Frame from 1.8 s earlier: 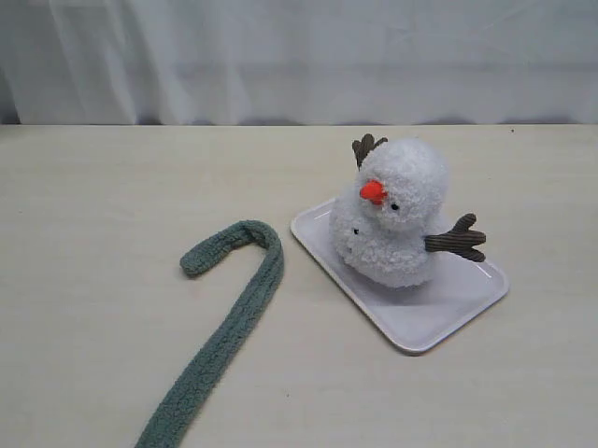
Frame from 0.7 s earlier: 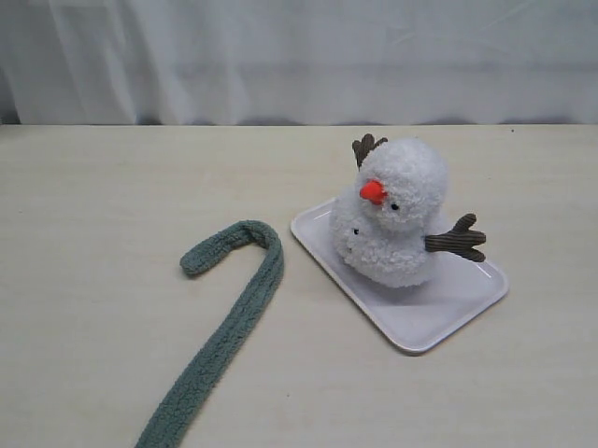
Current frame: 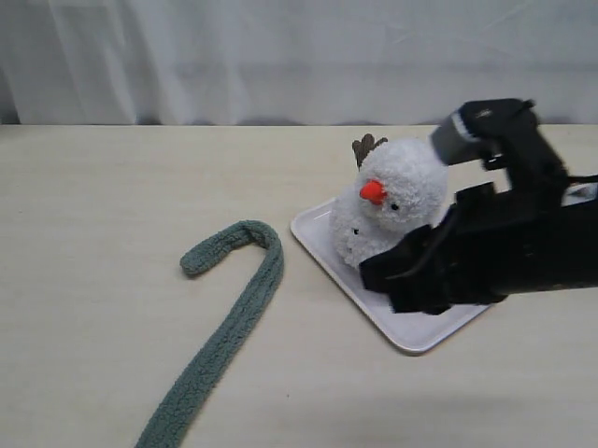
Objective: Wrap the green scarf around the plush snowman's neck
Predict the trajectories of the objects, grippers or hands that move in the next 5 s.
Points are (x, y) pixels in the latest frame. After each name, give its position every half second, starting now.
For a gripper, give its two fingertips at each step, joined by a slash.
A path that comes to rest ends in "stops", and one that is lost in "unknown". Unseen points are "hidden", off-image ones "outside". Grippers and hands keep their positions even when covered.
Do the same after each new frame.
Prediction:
green scarf: (227, 319) (227, 319) (227, 319) (227, 319) (225, 318) (236, 304) (304, 247) (356, 203) (381, 181) (392, 188) (400, 196)
robot's right gripper: (365, 278)/(400, 261) (233, 311)/(278, 289) (212, 297)/(256, 290) (235, 295)/(278, 294) (241, 298)/(265, 297) (242, 262)/(246, 260) (321, 187)/(324, 183) (381, 107)/(386, 104) (355, 110)/(359, 107) (418, 110)/(423, 106) (437, 129)/(441, 125)

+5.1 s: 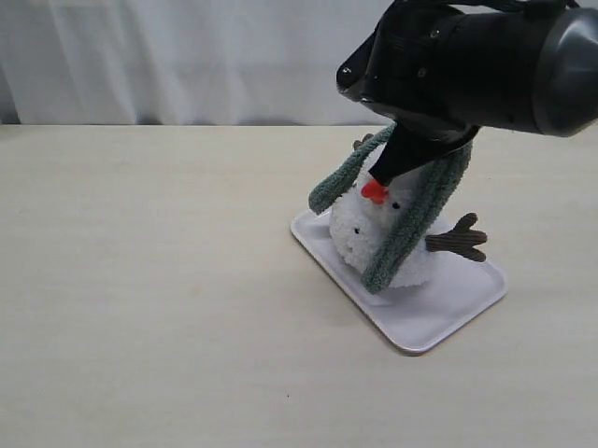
robot's right gripper: (450, 136)/(454, 132) (447, 164)/(451, 161) (449, 134)/(453, 131) (410, 132)/(414, 129) (437, 143)/(441, 140) (439, 148)/(448, 142) (446, 164)/(496, 136) (438, 145)/(478, 126) (454, 151)/(458, 150) (452, 173)/(456, 172) (472, 154)/(476, 152)

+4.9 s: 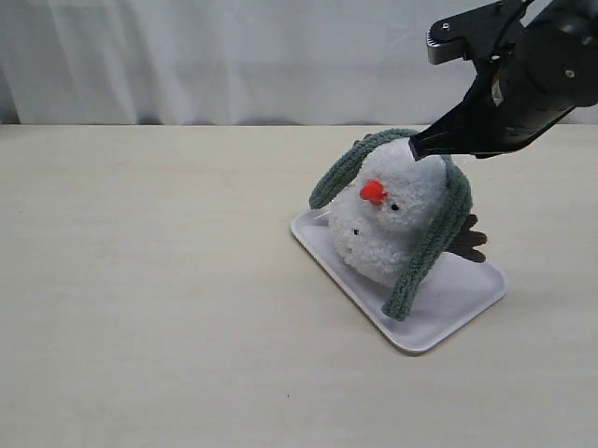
robot's right gripper: (470, 145)/(474, 144) (452, 196)/(456, 195) (440, 225)/(443, 224) (448, 200)/(452, 199) (457, 236)/(461, 235) (427, 225)/(430, 224) (440, 207)/(444, 206) (450, 240)/(453, 238) (423, 226)/(426, 225) (396, 182)/(480, 153) (370, 168)/(441, 134)

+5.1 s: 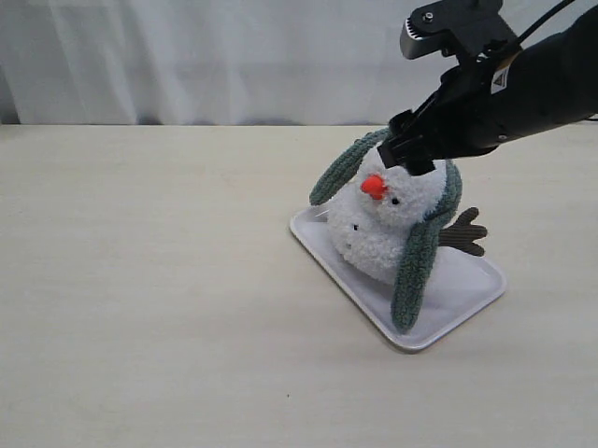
green scarf: (405, 210) (405, 210) (404, 210) (401, 212) (398, 215) (396, 216) (403, 216) (401, 216) (399, 216) (342, 229) (340, 214)
white plush snowman: (393, 211) (393, 211) (392, 210) (391, 212) (390, 214) (387, 215) (393, 212) (392, 215) (391, 217) (346, 235) (340, 221)
white rectangular tray: (398, 270) (398, 270) (398, 270) (398, 270) (398, 270) (398, 270) (398, 270) (398, 270) (398, 270) (351, 259) (343, 245)
robot's right gripper: (388, 155)/(444, 130) (466, 139)/(470, 138) (431, 153)/(434, 152) (428, 158)/(431, 157) (425, 187)/(428, 186) (422, 168)/(458, 158) (371, 151)/(423, 134) (365, 182)/(418, 165) (381, 194)/(406, 184) (355, 238)/(349, 205) (353, 222)/(348, 182)

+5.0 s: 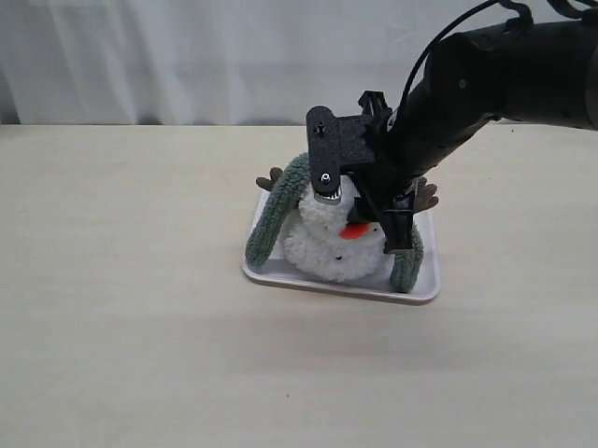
green scarf: (340, 214) (339, 204) (338, 199) (338, 200) (338, 201) (338, 201) (338, 201) (341, 207) (343, 214) stops
white plush snowman: (340, 221) (341, 210) (342, 203) (342, 203) (342, 203) (342, 203) (342, 203) (345, 204) stops
robot's right gripper: (353, 222)/(348, 182) (354, 216)/(355, 152) (354, 126)/(369, 104) (306, 81)/(309, 80) (293, 143)/(296, 141) (296, 156)/(299, 154) (290, 129)/(293, 128) (300, 165)/(303, 164) (279, 136)/(287, 133) (250, 257)/(245, 200) (278, 273)/(259, 226)

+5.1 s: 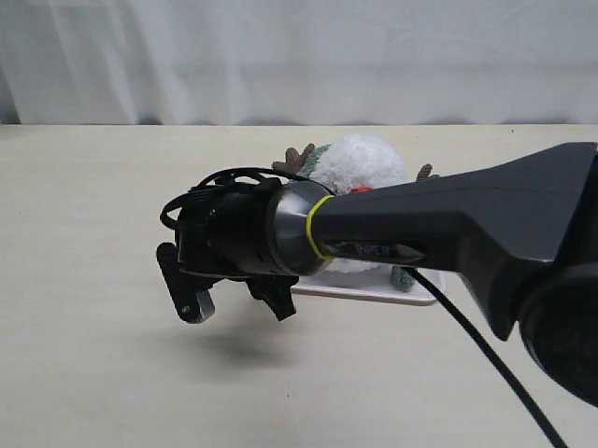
green scarf: (343, 214) (343, 214) (343, 214) (344, 215) (349, 222) (356, 228) (357, 228) hidden hidden hidden (357, 233)
robot's right gripper: (277, 273)/(257, 227) (284, 265)/(264, 229) (284, 250)/(282, 247) (276, 240)/(274, 237) (312, 274)/(311, 270) (341, 299)/(340, 295) (344, 296)/(339, 273) (323, 299)/(316, 248) (309, 218)/(311, 213) (306, 169)/(310, 167) (303, 194)/(306, 193)

